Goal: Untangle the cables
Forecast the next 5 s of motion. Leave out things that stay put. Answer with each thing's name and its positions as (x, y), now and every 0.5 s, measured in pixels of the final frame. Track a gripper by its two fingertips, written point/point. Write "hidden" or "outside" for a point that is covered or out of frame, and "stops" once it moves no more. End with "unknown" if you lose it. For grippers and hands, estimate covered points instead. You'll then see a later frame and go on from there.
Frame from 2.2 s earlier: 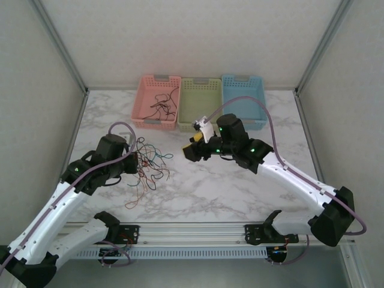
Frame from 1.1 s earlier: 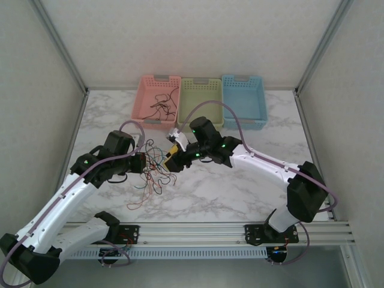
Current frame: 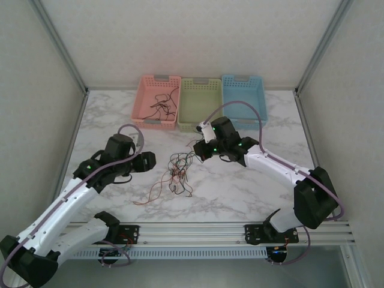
green cable: (185, 160) (187, 158) (190, 157) (203, 154) (230, 142) (229, 140) (215, 124) (201, 108) (197, 103) (199, 105) (200, 106)
orange-red cable: (168, 176) (170, 175) (172, 174) (174, 172) (162, 157) (156, 167) (157, 168) stops
orange-red cable: (179, 174) (182, 174) (183, 175) (174, 174) (147, 164) (148, 165) (149, 166) (150, 168) stops
black cable: (179, 173) (182, 172) (184, 171) (181, 168) (151, 162) (151, 164) (152, 165) (154, 165) stops
dark green cable: (179, 165) (182, 164) (184, 163) (183, 161) (151, 155) (151, 157) (153, 158) (154, 159) stops
robot's left gripper: (141, 157)/(153, 156) (162, 168)/(176, 168) (174, 170)/(183, 170) (174, 165)/(174, 165) (139, 159)/(139, 159) (138, 162)/(138, 162) (142, 163)/(142, 163) stops
robot's right gripper: (193, 148)/(194, 148) (196, 146)/(196, 146) (200, 146)/(200, 146) (216, 139)/(216, 139) (248, 134)/(249, 134) (245, 127)/(245, 127) (236, 80)/(237, 80) (213, 84)/(213, 84) (202, 104)/(203, 104) (197, 109)/(203, 109) (199, 95)/(208, 96)

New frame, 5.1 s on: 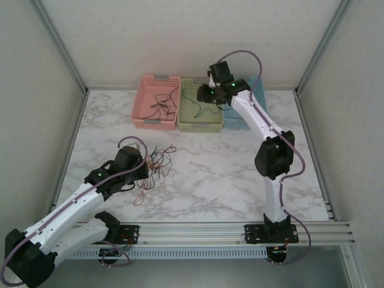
orange-red cable: (157, 170) (162, 172) (164, 172) (164, 172) (165, 169) (165, 167) (164, 168) (163, 169) (163, 168) stops
orange-red cable: (152, 169) (157, 169) (158, 169) (158, 169) stops
black cable: (155, 166) (161, 167) stops
dark green cable: (157, 160) (163, 161) (165, 161) (166, 161) (164, 159) (164, 158) (165, 159) stops
robot's left gripper: (143, 164)/(143, 164) (150, 165)/(151, 165) stops
robot's right gripper: (199, 96)/(208, 97) (188, 139)/(195, 139) (183, 150)/(190, 148) (180, 155)/(184, 154) (182, 151)/(190, 146) (188, 152)/(195, 145) (181, 155)/(187, 147) (178, 151)/(182, 144) (179, 145)/(181, 143) (178, 146)/(181, 141) (182, 139)/(182, 138)

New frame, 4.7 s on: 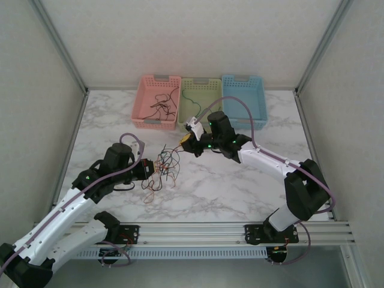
orange-red cable: (163, 168) (166, 164) (177, 150) (197, 142) (219, 139) (220, 139) (211, 148) (202, 156) (202, 160) (202, 161) (207, 162)
orange-red cable: (161, 167) (161, 167) (156, 166) (153, 166) (151, 166) (146, 167) (147, 166) stops
black cable: (164, 167) (164, 166) (161, 166) (160, 166) (157, 166) stops
dark green cable: (167, 161) (166, 160) (164, 159) (162, 158) (161, 160) stops
robot's left gripper: (152, 164)/(153, 164) (151, 163)/(151, 163) (148, 163)/(148, 163) (146, 162)/(146, 162) (142, 162)/(143, 162) (137, 162)/(138, 162) (139, 163)/(140, 163) (142, 159)/(142, 159) stops
robot's right gripper: (179, 144)/(179, 142) (188, 131)/(188, 131) (207, 117)/(207, 117) (264, 111)/(264, 111) (295, 120)/(295, 120) (282, 128)/(282, 128) (230, 155)/(238, 157) (197, 155)/(206, 148) (186, 152)/(191, 140) (188, 151)/(189, 145) (186, 150)/(186, 150)

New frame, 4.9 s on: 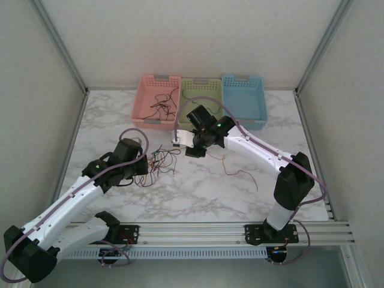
orange-red cable: (203, 163) (222, 155) (240, 147) (252, 145) (250, 155) (246, 164) (245, 166) (242, 158) (238, 147) (241, 126) (245, 104)
robot's right gripper: (186, 152)/(186, 148) (192, 138)/(192, 137) (239, 117)/(240, 117) (264, 110)/(265, 110) (262, 122)/(263, 122) (257, 165)/(261, 167) (253, 173)/(262, 178) (252, 175)/(258, 179) (254, 146)/(254, 146) (269, 84)/(269, 84) (262, 66)/(262, 66)

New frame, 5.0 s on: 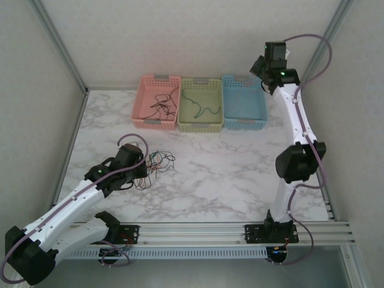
orange-red cable: (148, 167) (148, 167) (149, 168) (150, 168) (151, 168) (152, 169) (161, 171) (168, 166) (170, 164) (170, 159) (162, 156)
black cable: (154, 167) (154, 167) (154, 168) (156, 168) (157, 168) (158, 168) (166, 167) (171, 159) (173, 156) (176, 153) (187, 148)
dark green cable: (158, 160) (158, 160) (160, 161) (162, 161) (163, 161) (163, 162) (169, 161) (176, 153) (178, 149) (182, 145) (195, 139)
robot's left gripper: (140, 163)/(140, 163) (140, 164)/(140, 164) (140, 164)/(141, 164) (144, 164)/(144, 164) (145, 164)/(145, 164) (145, 164)/(145, 164) (134, 165)/(148, 161) (142, 170)/(154, 167) (151, 171)/(162, 169) (159, 168)/(159, 168) (132, 158)/(132, 158)
robot's right gripper: (262, 66)/(262, 66) (245, 93)/(246, 94) (237, 99)/(245, 103) (209, 124)/(216, 125) (177, 161)/(184, 157) (173, 163)/(175, 162) (184, 155)/(184, 155) (191, 148)/(191, 148) (190, 146)/(190, 146) (190, 146)/(191, 146) (222, 135)/(223, 135)

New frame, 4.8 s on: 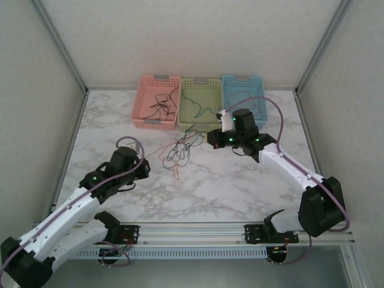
orange-red cable: (169, 153) (150, 160) (132, 167) (162, 154) (180, 151) (181, 157) (182, 165) stops
black cable: (182, 149) (194, 147) (206, 144) (208, 147) (209, 148) stops
dark green cable: (190, 139) (203, 140) (215, 140) (217, 146) (218, 150) stops
robot's left gripper: (146, 163)/(146, 163) (110, 156)/(110, 156) (125, 145)/(126, 145) (153, 115)/(154, 115) (164, 137)/(164, 137) (162, 156)/(162, 156) (163, 173)/(163, 173) stops
robot's right gripper: (205, 137)/(206, 137) (235, 142)/(235, 142) (235, 142)/(235, 142) (236, 153)/(236, 153) (231, 156)/(239, 158) (206, 149)/(216, 147) (184, 157)/(194, 154) (178, 163)/(188, 161) (176, 159)/(184, 158) (176, 157)/(185, 154) (175, 157)/(183, 154)

